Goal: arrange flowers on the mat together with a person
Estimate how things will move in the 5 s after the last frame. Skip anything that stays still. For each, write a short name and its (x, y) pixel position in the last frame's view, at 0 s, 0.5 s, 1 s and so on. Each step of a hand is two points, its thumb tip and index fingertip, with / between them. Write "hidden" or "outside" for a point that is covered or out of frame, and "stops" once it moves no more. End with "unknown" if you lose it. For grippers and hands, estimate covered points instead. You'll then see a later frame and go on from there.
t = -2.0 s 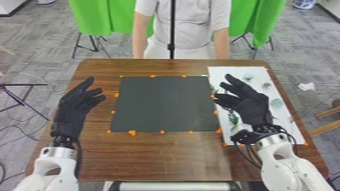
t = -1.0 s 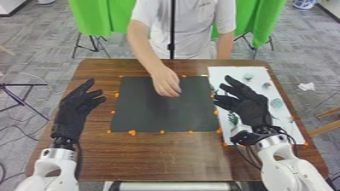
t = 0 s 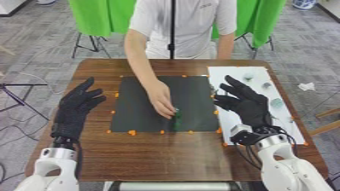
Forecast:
green leafy sprig: (177, 119) (133, 115) (134, 113) stops
thin branching stem with green tufts: (277, 127) (277, 127) (277, 127) (277, 127) (277, 127) (277, 127) (278, 127) (279, 128) (247, 113) (210, 100) (191, 106)
right robot hand: (226, 77)/(220, 85) (226, 77)/(220, 85) (226, 77)/(221, 86) (233, 76)/(228, 86) (264, 75)/(262, 88) (289, 98)/(286, 108) (289, 120)/(285, 126) (288, 126)/(284, 130) (257, 110)/(254, 114) (222, 94)/(219, 99) (200, 99)/(199, 105)
human hand on the left: (173, 109)/(174, 114) (129, 108)/(127, 115) (134, 95)/(131, 102) (147, 54)/(145, 58) outside outside outside outside outside outside outside

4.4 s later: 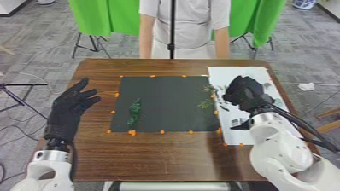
thin branching stem with green tufts: (214, 99) (195, 105) (175, 111) (156, 118) (150, 116) (152, 118) stops
right robot hand: (226, 93)/(224, 98) (204, 98)/(203, 104) (183, 103)/(182, 110) (161, 108)/(161, 116) (156, 107)/(156, 115) (154, 98)/(146, 112) (190, 67)/(189, 79) (222, 63)/(220, 74) (234, 75)/(228, 86) (234, 85)/(227, 95) (233, 86)/(226, 97)
human hand on the left: outside outside outside outside outside outside outside outside (131, 52)/(126, 57) (150, 58)/(149, 65) (215, 89)/(211, 97)

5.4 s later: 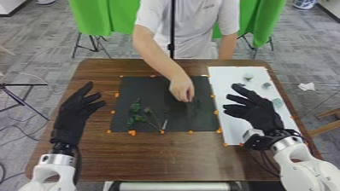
dark forked stem: (193, 109) (188, 116) stops
light blue flower: hidden hidden hidden (242, 101) (242, 101) (242, 101) (242, 101) (227, 99) (158, 94) (116, 115) hidden
left robot hand: (91, 83)/(100, 95) (91, 83)/(100, 95) (91, 83)/(100, 94) (91, 83)/(100, 94) (91, 83)/(100, 94) (90, 83)/(99, 94) (90, 82)/(99, 93) (89, 80)/(98, 92) (91, 78)/(97, 89) (99, 72)/(101, 86) (101, 64)/(107, 79)
right robot hand: (233, 86)/(227, 97) (233, 85)/(227, 96) (231, 86)/(226, 97) (241, 82)/(244, 91) (243, 90)/(244, 99) (239, 95)/(239, 104) (240, 96)/(239, 103) (227, 94)/(226, 100) (160, 89)/(159, 95) (116, 105)/(118, 113) (119, 102)/(122, 112)
human hand on the left: (192, 96)/(190, 101) (187, 107)/(184, 112) (158, 57)/(158, 64) outside outside outside outside outside outside outside outside

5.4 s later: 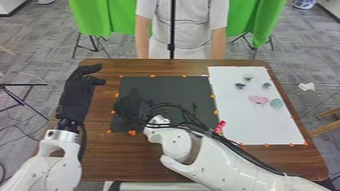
pink flower: (258, 100) (258, 100) (258, 100) (258, 100) hidden hidden hidden (167, 72) (150, 84) (138, 93) (138, 93)
left robot hand: (100, 66)/(105, 82) (85, 67)/(92, 79) (76, 74)/(87, 86) (76, 76)/(87, 87) (80, 80)/(90, 91) stops
right robot hand: (115, 105)/(118, 114) (114, 95)/(114, 102) (171, 59)/(171, 74) (231, 62)/(230, 74) (237, 81)/(232, 91) (235, 83)/(230, 93) (235, 81)/(230, 91) (235, 81)/(231, 91) (235, 81)/(230, 91) (234, 81)/(230, 91) (239, 81)/(235, 90)
human hand on the left: outside outside outside outside outside (165, 63)/(164, 69) (240, 90)/(240, 96) (195, 73)/(196, 82) (150, 78)/(148, 86) (141, 73)/(138, 79) (145, 54)/(142, 58)

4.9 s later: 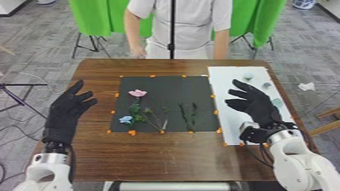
mint green flower: (276, 103) (276, 103) (276, 103) (276, 103) hidden hidden hidden (159, 77) hidden hidden hidden
left robot hand: (82, 82)/(92, 93) (82, 81)/(92, 93) (81, 81)/(91, 92) (82, 80)/(92, 92) (83, 79)/(92, 91) (82, 79)/(92, 90) (74, 81)/(85, 92) (74, 82)/(85, 93) (78, 79)/(88, 91) stops
right robot hand: (234, 82)/(229, 92) (259, 77)/(260, 83) (283, 79)/(277, 85) (280, 91)/(270, 100) (276, 96)/(270, 104) (277, 98)/(273, 105) (222, 77)/(221, 85) (153, 74)/(154, 84) (138, 94)/(141, 105) (136, 99)/(141, 110) (138, 100)/(141, 111)

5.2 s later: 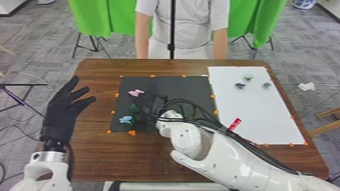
small dark blue flower: (240, 85) (240, 85) (240, 85) (240, 85) (240, 85) hidden hidden hidden hidden hidden (160, 105)
left robot hand: (76, 77)/(88, 89) (76, 77)/(87, 88) (75, 77)/(87, 88) (75, 77)/(87, 88) (74, 82)/(85, 93) (70, 84)/(81, 96) (70, 85)/(81, 96) (71, 85)/(81, 96) stops
right robot hand: (138, 101)/(141, 111) (135, 100)/(140, 110) (133, 98)/(139, 109) (131, 97)/(134, 107) (140, 68)/(141, 81) (202, 43)/(203, 55) (222, 51)/(220, 62) (228, 67)/(223, 78) (231, 77)/(225, 88) stops
human hand on the left: outside outside outside outside outside outside outside outside (185, 74)/(183, 79) (172, 89)/(169, 93) (161, 100)/(158, 105)

